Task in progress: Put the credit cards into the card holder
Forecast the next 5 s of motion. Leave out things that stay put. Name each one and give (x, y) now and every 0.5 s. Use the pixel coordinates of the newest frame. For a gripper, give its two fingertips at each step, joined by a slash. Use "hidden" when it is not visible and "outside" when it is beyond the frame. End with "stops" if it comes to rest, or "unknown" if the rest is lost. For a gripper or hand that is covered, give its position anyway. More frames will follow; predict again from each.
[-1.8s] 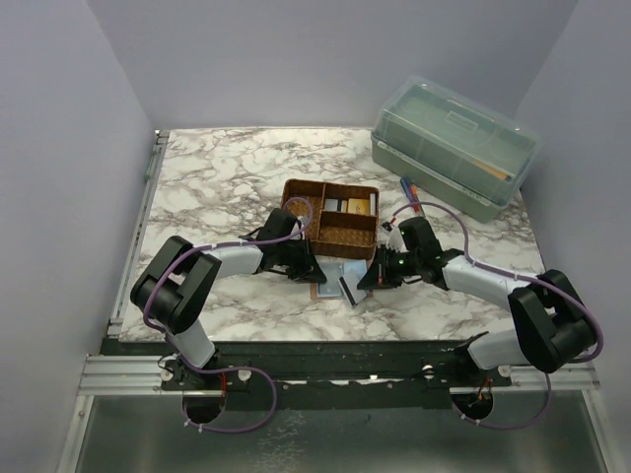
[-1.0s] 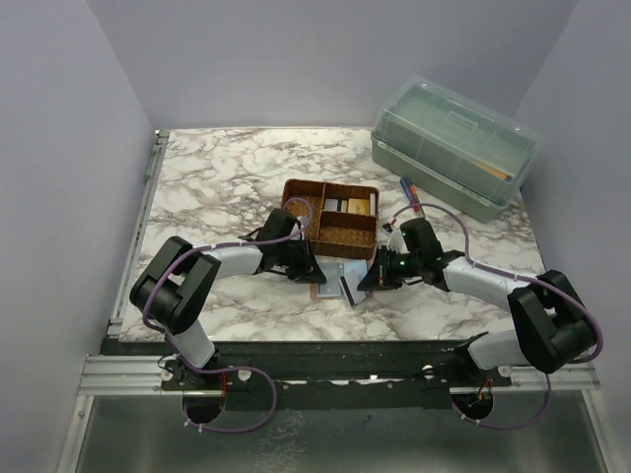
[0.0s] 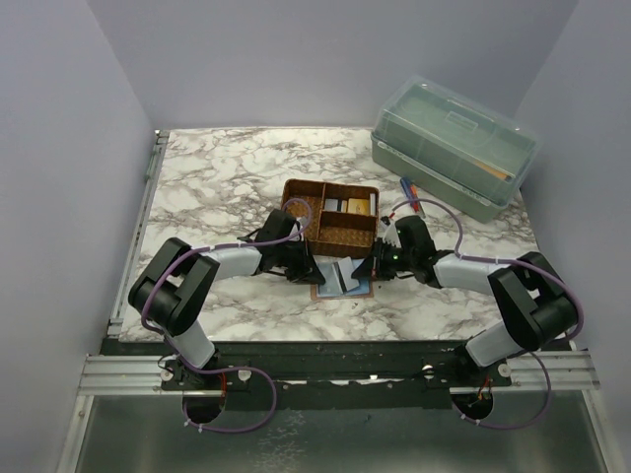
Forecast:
grey credit card with black stripe: (345, 275) (343, 275) (343, 276) (339, 277) (332, 278) stops
robot's left gripper: (323, 280)/(324, 280) (319, 281)/(322, 280) (310, 280)/(311, 280) (315, 285)/(315, 285) (315, 286)/(315, 286) (311, 288)/(311, 288) (304, 266)/(316, 265) (312, 233)/(329, 235) (310, 238)/(326, 241) stops
robot's right gripper: (353, 274)/(353, 274) (352, 274)/(352, 274) (352, 275)/(352, 275) (344, 279)/(344, 279) (341, 282)/(341, 282) (338, 285)/(342, 286) (338, 236)/(358, 236) (354, 192)/(373, 192) (362, 199)/(375, 198) (369, 203)/(377, 202) (376, 199)/(376, 199)

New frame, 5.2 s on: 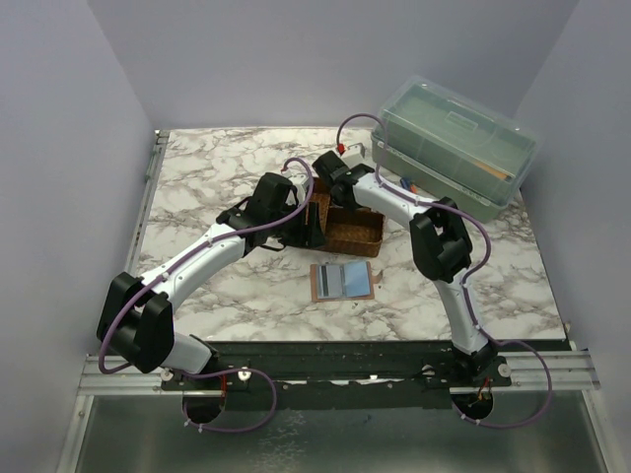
grey credit card with black stripe: hidden (341, 202) (363, 199) (365, 179) (362, 179) (358, 177) stops
robot's left gripper: (309, 240)/(326, 242) (309, 240)/(326, 242) (310, 238)/(326, 239) (325, 208)/(336, 199) (338, 188)/(344, 176) (344, 182)/(348, 174) (348, 173)/(348, 173) stops
robot's right gripper: (375, 198)/(375, 198) (371, 190)/(371, 190) (375, 185)/(375, 185) (370, 172)/(370, 172) (368, 174)/(368, 174) (363, 169)/(363, 169) (365, 171)/(365, 171) (365, 171)/(365, 171) (364, 170)/(364, 170) (363, 176)/(368, 180) (366, 181)/(375, 186)

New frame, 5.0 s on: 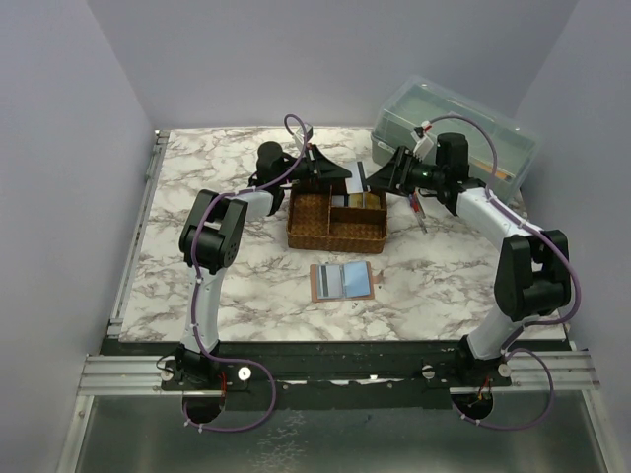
robot's right gripper: (366, 182)/(374, 187) (363, 183)/(370, 187) (361, 184)/(368, 188) (361, 184)/(367, 188) (362, 182)/(364, 184) (359, 184)/(361, 187) (358, 184)/(360, 189) (361, 189)/(363, 195) (360, 195)/(364, 203) (361, 198)/(362, 200) (360, 197)/(360, 197)

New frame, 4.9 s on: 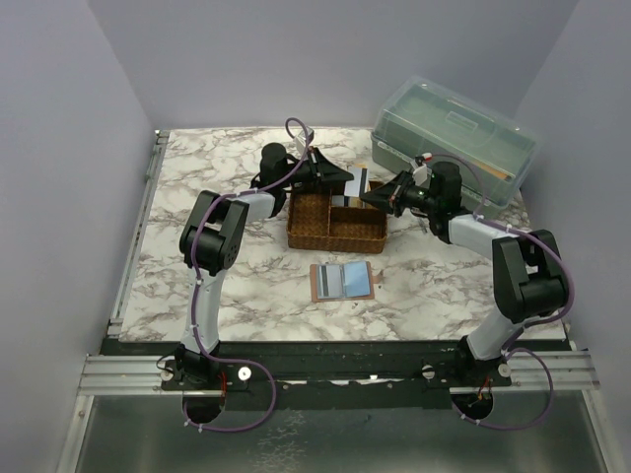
grey credit card with black stripe: (356, 182) (356, 183) (355, 183) (356, 185) (357, 187) (358, 190) (363, 196) (368, 202) (349, 237) (340, 256) (362, 271)
robot's left gripper: (352, 176)/(352, 176) (352, 177)/(352, 177) (352, 179)/(352, 179) (351, 178)/(351, 178) (351, 188)/(351, 188) (348, 190)/(351, 184) (342, 192)/(352, 179) (330, 193)/(344, 182) (323, 250)/(335, 240) (326, 270)/(333, 259) (335, 273)/(347, 266)
robot's right gripper: (360, 197)/(360, 197) (361, 196)/(361, 197) (362, 195)/(362, 196) (359, 192)/(359, 192) (362, 199)/(362, 199) (364, 195)/(364, 195) (371, 192)/(371, 192) (379, 190)/(379, 190) (352, 252)/(352, 252) (343, 261)/(343, 261) (371, 280)/(371, 280)

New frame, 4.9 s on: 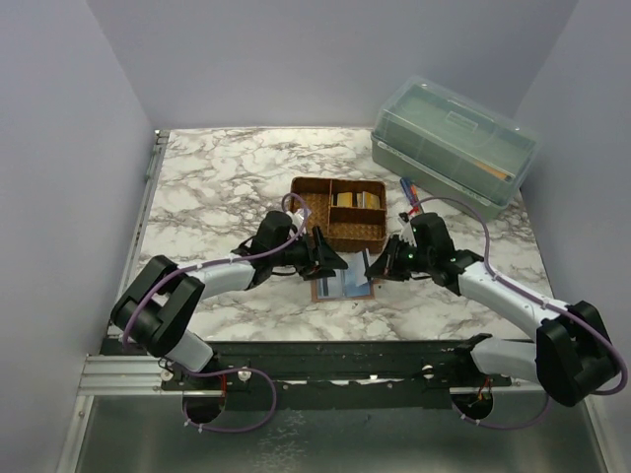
grey credit card with black stripe: (360, 268) (372, 283) (378, 291) (377, 292) (377, 293) (379, 296) (380, 299) (377, 297) (371, 293) stops
robot's left gripper: (336, 272)/(347, 265) (334, 284)/(344, 279) (334, 284)/(343, 279) (333, 284)/(343, 279) (333, 284)/(343, 279) (333, 284)/(344, 279) (333, 284)/(344, 279) (339, 281)/(355, 277) (347, 278)/(363, 273) (355, 275)/(368, 272) (352, 274)/(357, 274)
robot's right gripper: (367, 273)/(367, 273) (382, 294)/(382, 294) (383, 295)/(383, 295) (380, 296)/(380, 296) (382, 297)/(382, 297) (384, 301)/(384, 301) (384, 302)/(384, 302) (382, 302)/(382, 302) (375, 297)/(375, 297) stops

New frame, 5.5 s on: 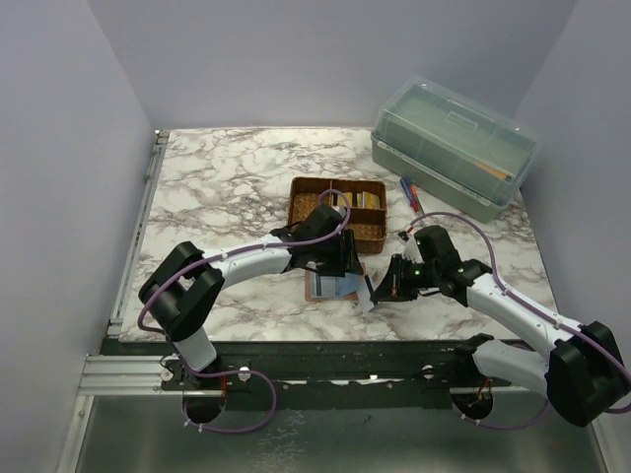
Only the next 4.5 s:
grey credit card with black stripe: (325, 280) (324, 280) (316, 287) (314, 290) (323, 287) (324, 287) (324, 287) (324, 287) hidden hidden
grey credit card with black stripe: (366, 294) (360, 293) (362, 292) (363, 291) (359, 287) (360, 278) (358, 281) (360, 286) (362, 289) (353, 289)
brown card holder with blue sleeves: (336, 282) (335, 282) (327, 287) (326, 290) (336, 289) (338, 290) (338, 290) (338, 290) (334, 290) (332, 290)
robot's left gripper: (346, 275)/(362, 272) (349, 274)/(356, 273) (338, 278)/(338, 278) (333, 281)/(333, 281) (340, 280)/(340, 280) (343, 282)/(343, 282) (341, 284)/(343, 283) (338, 284)/(344, 283) (327, 286)/(330, 285) (313, 287)/(324, 285)
robot's right gripper: (371, 298)/(371, 298) (366, 297)/(366, 297) (372, 299)/(372, 299) (368, 293)/(368, 293) (366, 291)/(366, 291) (366, 281)/(366, 281) (364, 286)/(364, 286) (365, 292)/(365, 292) (367, 300)/(367, 300) (359, 295)/(359, 295)

